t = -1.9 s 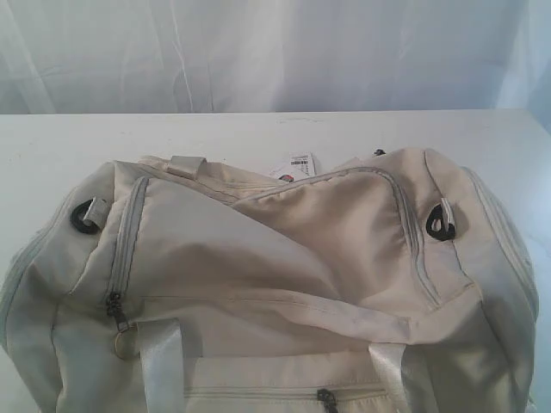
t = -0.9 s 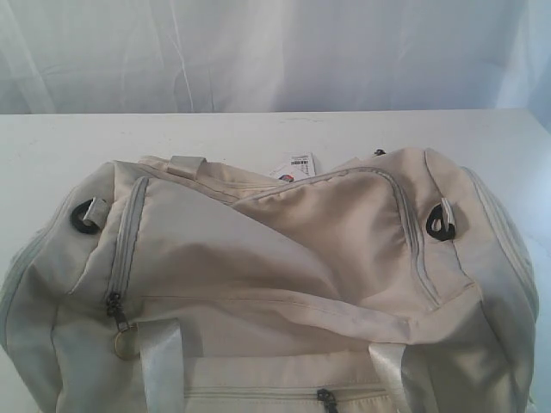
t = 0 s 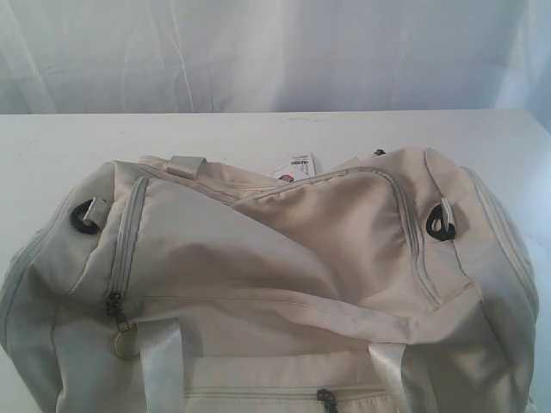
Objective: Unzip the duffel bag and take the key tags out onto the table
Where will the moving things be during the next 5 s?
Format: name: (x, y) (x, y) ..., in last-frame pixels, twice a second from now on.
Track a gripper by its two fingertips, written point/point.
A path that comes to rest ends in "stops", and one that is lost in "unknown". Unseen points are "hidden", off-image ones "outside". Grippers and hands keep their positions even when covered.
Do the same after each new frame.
robot's left gripper: outside outside outside outside outside (19, 266)/(23, 268) (35, 279)/(39, 281) stops
robot's right gripper: outside outside outside outside outside outside outside outside (509, 216)/(509, 216) (485, 225)/(485, 225) (358, 254)/(358, 254)

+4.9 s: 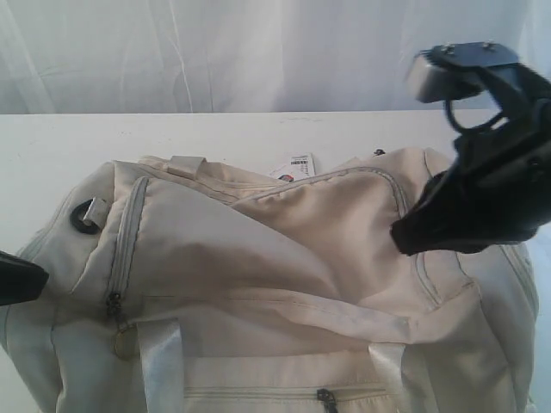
robot's left gripper: (36, 280)/(40, 281) (36, 280)/(40, 281) (36, 280)/(40, 281) (20, 277)/(24, 279) (20, 277)/(24, 279) (37, 311)/(39, 316) (60, 302)/(71, 357) (97, 276)/(127, 329) (102, 284)/(118, 322) (91, 245)/(112, 276) (99, 228)/(102, 231)
robot's right gripper: (395, 242)/(395, 242) (248, 325)/(251, 322) (141, 395)/(196, 350) (148, 410)/(167, 394) (173, 340)/(174, 339) (183, 328)/(184, 327) (183, 328)/(184, 327) (182, 326)/(183, 325) (184, 329)/(186, 328) (186, 333)/(187, 332) (186, 333)/(187, 332)

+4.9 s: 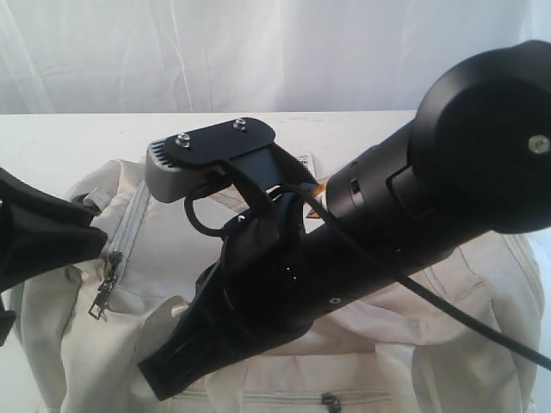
robot's left gripper: (88, 221)/(103, 239) (109, 237)/(111, 240) (93, 306)/(92, 379) (117, 288)/(120, 359) (133, 282)/(137, 347) (121, 258)/(128, 314) (114, 252)/(122, 311) (105, 278)/(108, 311) (102, 285)/(102, 293) (105, 251)/(107, 258) (109, 213)/(112, 220)
robot's right gripper: (186, 333)/(187, 332) (187, 334)/(188, 333) (188, 337)/(189, 336) (188, 336)/(189, 335) (187, 333)/(187, 332) (186, 334)/(187, 333) (188, 339)/(189, 338) (190, 343)/(191, 342) (191, 344)/(192, 343) (192, 346)/(193, 345) (204, 392)/(205, 391)

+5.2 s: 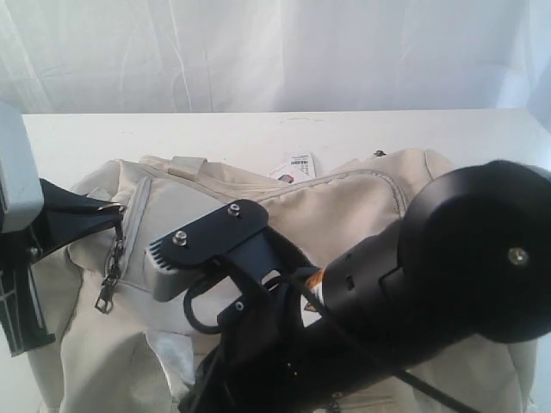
robot's left gripper: (114, 208)/(117, 214) (137, 176)/(140, 182) (166, 148)/(169, 153) (172, 138)/(175, 142) (186, 138)/(188, 142) (180, 150)/(183, 154) (174, 151)/(176, 154) (164, 158)/(166, 161) (154, 142)/(157, 145) (162, 140)/(164, 143) (188, 144)/(190, 146)
robot's right gripper: outside outside outside outside outside outside/(177, 344) (195, 277)/(202, 271) (230, 209)/(241, 205) (109, 244)/(176, 226) (111, 258)/(137, 250) (115, 269)/(118, 268)

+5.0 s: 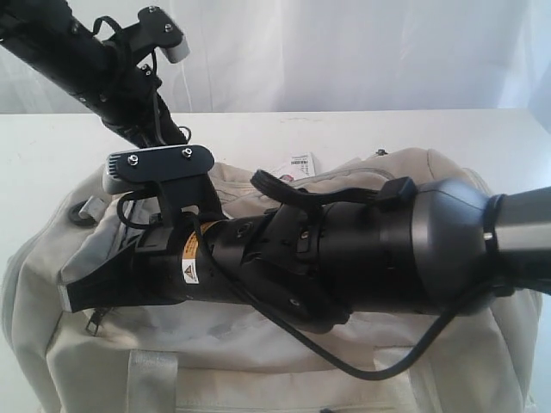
robot's left gripper: (188, 144)/(190, 146) (215, 150)/(217, 153) (222, 151)/(224, 153) (201, 136)/(220, 157) (139, 139)/(164, 155) (137, 248)/(149, 255) (136, 257)/(141, 260) (135, 237)/(140, 240) stops
robot's right gripper: (115, 269)/(118, 268) (114, 269)/(117, 268) (108, 271)/(123, 266) (118, 271)/(175, 246) (224, 192)/(276, 171) (237, 114)/(284, 108) (201, 211)/(236, 201) (186, 222)/(225, 199) (180, 225)/(222, 214) (180, 224)/(197, 221) (204, 168)/(205, 168)

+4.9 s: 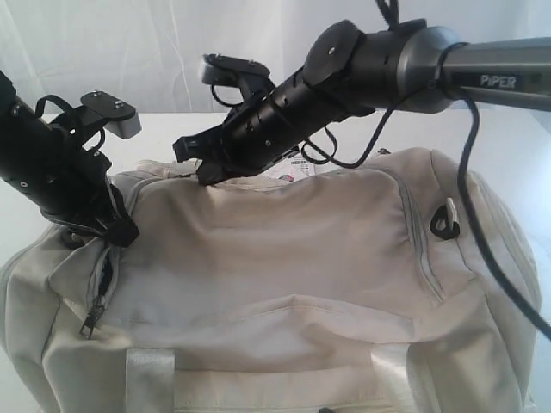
robot's left gripper: (135, 236)/(141, 239) (136, 234)/(142, 237) (137, 234)/(142, 237) (136, 235)/(141, 238) (135, 237)/(141, 239) (134, 238)/(140, 241) (134, 238)/(140, 241) (134, 238)/(140, 241) (166, 148)/(196, 167) (310, 123)/(337, 148) (366, 147)/(390, 173)
robot's right gripper: (199, 179)/(201, 179) (220, 161)/(221, 161) (283, 148)/(283, 148) (368, 140)/(370, 140) (435, 136)/(436, 136) (467, 168)/(468, 168) (482, 195)/(484, 195) (478, 218)/(479, 217) (454, 190)/(456, 190) (444, 216)/(445, 216) (444, 226)/(446, 226)

